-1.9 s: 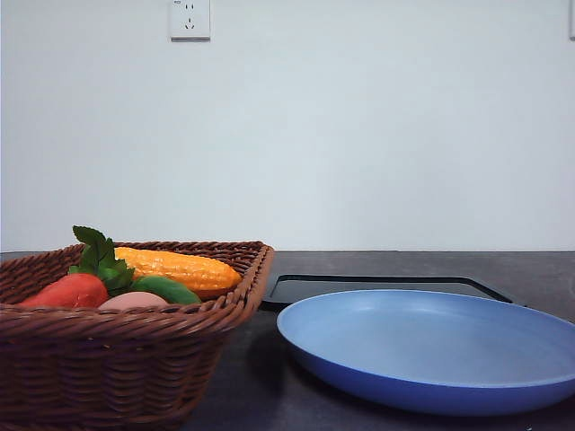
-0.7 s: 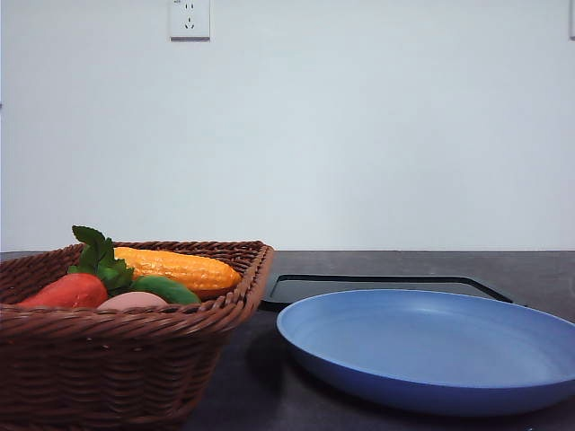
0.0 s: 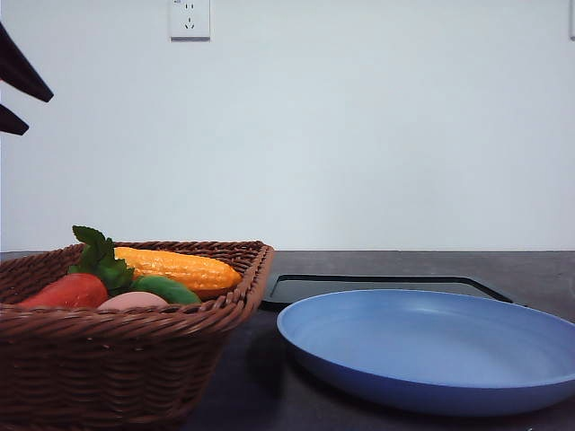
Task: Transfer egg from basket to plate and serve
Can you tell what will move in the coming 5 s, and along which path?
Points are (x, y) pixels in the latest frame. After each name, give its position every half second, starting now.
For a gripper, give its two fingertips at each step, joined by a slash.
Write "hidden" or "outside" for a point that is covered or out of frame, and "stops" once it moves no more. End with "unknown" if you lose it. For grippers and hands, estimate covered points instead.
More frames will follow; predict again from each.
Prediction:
blue plate: (438, 350) (438, 350) (438, 350) (461, 289) (481, 229) (485, 175) (483, 172) (466, 175) (418, 190) (370, 204) (374, 221)
pinkish-brown egg: (133, 314) (133, 314) (133, 314) (133, 314) (133, 314) (131, 314) (120, 315) (143, 286) (233, 198) (323, 110) (331, 173)
robot's left gripper: (34, 126)/(54, 99) (32, 129)/(56, 96) (25, 137)/(50, 104) (26, 143)/(58, 92) (52, 207)/(96, 168) (99, 312)/(149, 299) (116, 349)/(154, 343) (114, 309)/(139, 306) (272, 46)/(293, 25) (331, 128)/(357, 108) (339, 203)/(370, 187)
robot's right gripper: (573, 241)/outside (546, 293)/outside (533, 343)/(538, 346) (539, 309)/(539, 309) outside outside outside outside (527, 182)/(527, 182) (477, 201)/(477, 201) (480, 205)/(480, 205)

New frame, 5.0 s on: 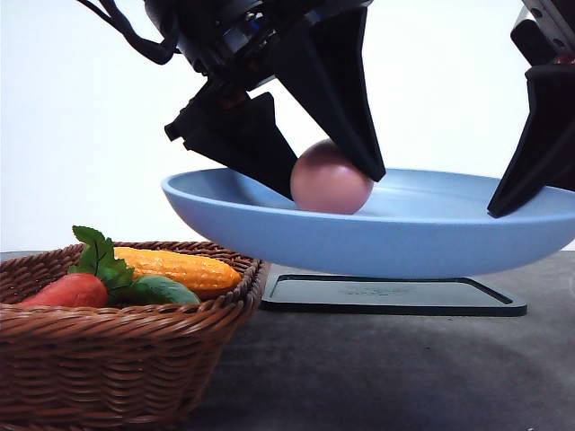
blue plate: (375, 223) (373, 210) (381, 224) (375, 247) (377, 269) (384, 279) stops
pinkish-brown egg: (332, 178) (424, 174) (448, 203) (408, 238) (394, 265) (395, 273) (409, 274) (404, 274) (403, 274) (410, 275) (403, 274)
robot's left gripper: (339, 203)/(370, 187) (352, 143)/(407, 107) outside outside outside outside outside outside (35, 46)/(35, 46) (23, 99)/(23, 99) (30, 119)/(30, 119)
robot's right gripper: (480, 205)/(480, 205) (479, 204)/(479, 204) (478, 223)/(478, 223) (444, 225)/(444, 225) (440, 276)/(440, 276) (441, 275)/(459, 287) (454, 217)/(462, 223) (454, 105)/(454, 105) (456, 30)/(456, 30) (445, 102)/(445, 102) (446, 146)/(446, 146)

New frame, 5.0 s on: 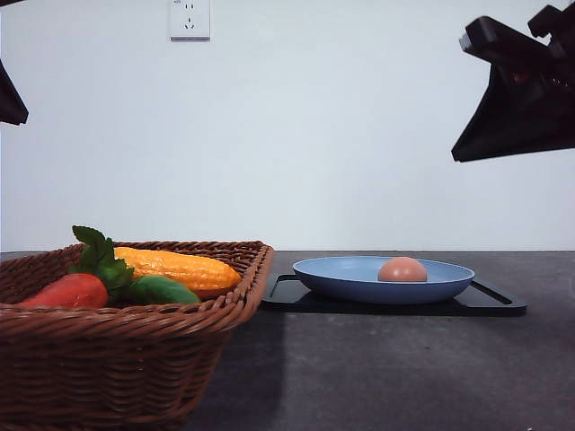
robot's left gripper: (30, 119)/(30, 119) (6, 114)/(6, 114) outside outside outside stops
robot's right gripper: (446, 146)/(446, 146) (444, 141)/(444, 141) (444, 141)/(444, 141) (444, 141)/(444, 141) (444, 141)/(444, 141) (444, 141)/(444, 141) (446, 140)/(446, 140) outside outside outside outside

